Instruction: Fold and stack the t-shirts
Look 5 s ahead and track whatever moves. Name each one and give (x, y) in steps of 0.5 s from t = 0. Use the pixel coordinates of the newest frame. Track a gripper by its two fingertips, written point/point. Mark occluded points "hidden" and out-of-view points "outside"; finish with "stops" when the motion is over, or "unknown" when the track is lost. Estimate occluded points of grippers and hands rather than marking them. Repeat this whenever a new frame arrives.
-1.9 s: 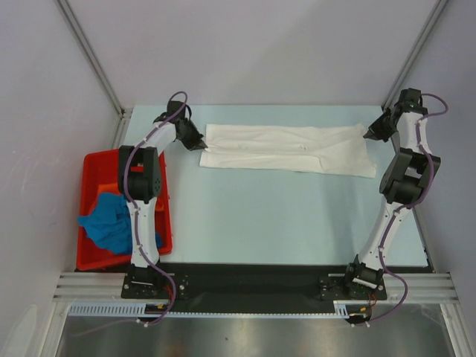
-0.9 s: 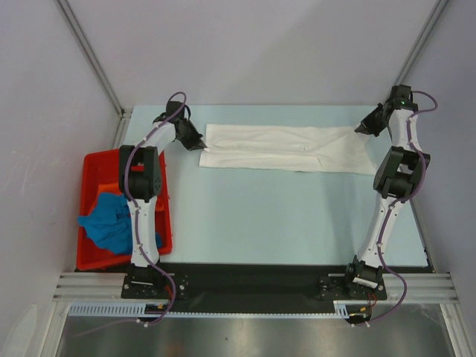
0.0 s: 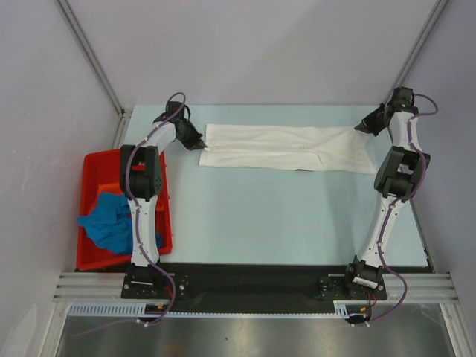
robot's left gripper: (205, 147)/(205, 147) (205, 147)/(205, 147) (194, 146)/(203, 140) (224, 140)/(229, 137) (239, 156)/(241, 154) (233, 146)/(236, 144) (225, 148)/(227, 147) (224, 162)/(226, 161) stops
robot's right gripper: (357, 129)/(357, 129) (354, 131)/(354, 131) (360, 122)/(363, 127) (337, 129)/(341, 134) (297, 152)/(297, 152) (295, 148)/(295, 148) (298, 136)/(298, 136) (303, 149)/(303, 149) (306, 153)/(306, 153) (307, 141)/(307, 141) (310, 141)/(310, 141)

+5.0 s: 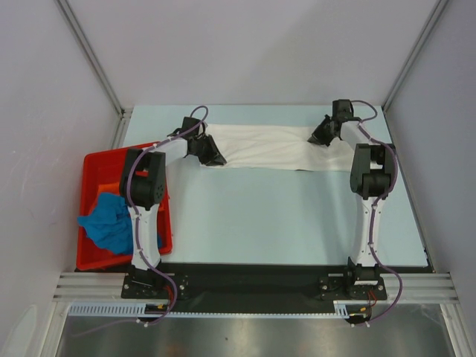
white t-shirt with black print: (291, 149) (291, 149) (290, 148) (288, 147) (286, 147) (286, 147) (285, 149) (283, 154) (282, 161) (281, 168) (281, 173)
robot's left gripper: (224, 164)/(226, 162) (223, 164)/(226, 163) (220, 166)/(222, 165) (207, 156)/(214, 152) (199, 166)/(211, 159) (198, 171)/(210, 164) (203, 166)/(203, 166) (221, 206)/(221, 206) (240, 240)/(251, 239) (205, 178)/(219, 176) (204, 192)/(215, 192)
robot's right gripper: (310, 141)/(310, 141) (320, 145)/(320, 145) (310, 146)/(310, 146) (314, 145)/(321, 152) (354, 163)/(361, 180) (358, 165)/(363, 182) (359, 162)/(360, 164) (355, 140)/(356, 143) (348, 128)/(355, 138) (346, 140)/(354, 152) (344, 139)/(351, 149)

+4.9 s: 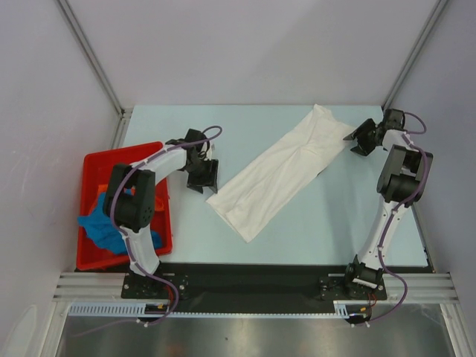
white t-shirt with black print: (280, 173) (281, 173) (278, 178) (273, 181) (271, 181) (271, 181) (271, 181) (271, 181) (270, 183) (274, 174) (276, 160)
robot's left gripper: (203, 192)/(216, 191) (213, 202)/(213, 202) (217, 228)/(217, 228) (227, 244)/(227, 244) (228, 242)/(228, 242) (225, 239)/(226, 239) (215, 239)/(228, 237) (220, 237)/(230, 236) (226, 238)/(226, 238) (235, 230)/(235, 230) (247, 163)/(247, 163)
robot's right gripper: (345, 140)/(351, 150) (344, 136)/(346, 139) (328, 127)/(328, 127) (305, 118)/(306, 121) (343, 131)/(354, 143) (291, 225)/(301, 230) (281, 245)/(289, 251) (279, 248)/(286, 253) (283, 249)/(283, 249) (291, 245)/(291, 245) (299, 183)/(299, 183)

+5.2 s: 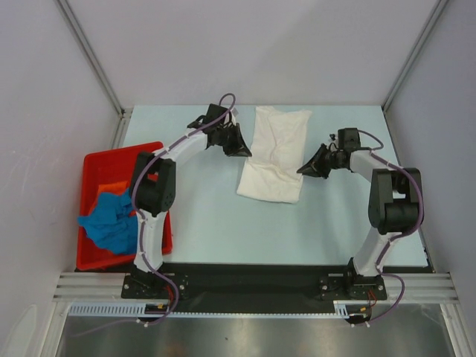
robot's left gripper: (251, 155)/(251, 155) (253, 153)/(253, 153) (252, 151)/(252, 151) (246, 146)/(254, 142) (261, 151)/(264, 150) (268, 162)/(271, 161) (260, 143)/(264, 141) (237, 153)/(249, 149) (236, 188)/(248, 184) (238, 189)/(248, 184) (243, 190)/(247, 188)
robot's right gripper: (299, 172)/(299, 172) (302, 164)/(302, 164) (301, 162)/(301, 162) (305, 149)/(309, 156) (295, 157)/(296, 157) (279, 162)/(279, 162) (289, 147)/(289, 147) (311, 141)/(318, 150) (294, 192)/(303, 203) (293, 188)/(300, 197) (294, 190)/(297, 193)

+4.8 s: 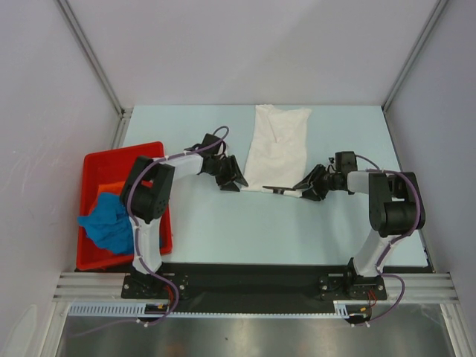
white t-shirt with black print: (277, 152) (276, 154) (271, 183) (269, 179) (269, 166) (269, 162) (270, 158) (269, 156) (269, 156) (274, 154) (274, 153)
robot's left gripper: (240, 190)/(247, 186) (243, 193)/(243, 193) (235, 240)/(235, 240) (239, 188)/(239, 188) (239, 145)/(239, 145) (240, 142)/(240, 142) (241, 138)/(241, 138) (229, 135)/(235, 131) (258, 148)/(260, 146) (251, 144)/(253, 142) (251, 134)/(255, 131)
robot's right gripper: (294, 188)/(298, 195) (296, 194)/(296, 194) (299, 232)/(299, 232) (299, 197)/(299, 197) (293, 148)/(293, 148) (288, 141)/(288, 141) (288, 135)/(289, 138) (314, 126)/(318, 132) (267, 140)/(267, 141) (278, 134)/(279, 135) (301, 124)/(302, 126)

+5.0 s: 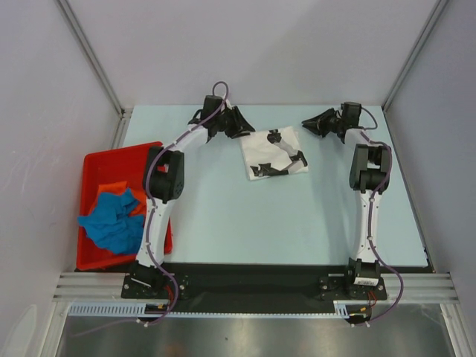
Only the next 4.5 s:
robot's left gripper: (251, 134)/(255, 131) (264, 178)/(268, 176) (259, 175)/(263, 173) (254, 142)/(257, 139) (252, 145)/(254, 142) (256, 145)/(259, 142) (254, 183)/(258, 181) (241, 191)/(245, 190) (233, 195)/(237, 194) (222, 199)/(227, 197)
robot's right gripper: (301, 124)/(302, 126) (282, 123)/(283, 125) (287, 133)/(288, 135) (286, 155)/(286, 155) (295, 173)/(295, 174) (289, 138)/(290, 139) (284, 122)/(285, 126) (289, 125)/(303, 134) (287, 136)/(302, 140) (282, 138)/(290, 139)

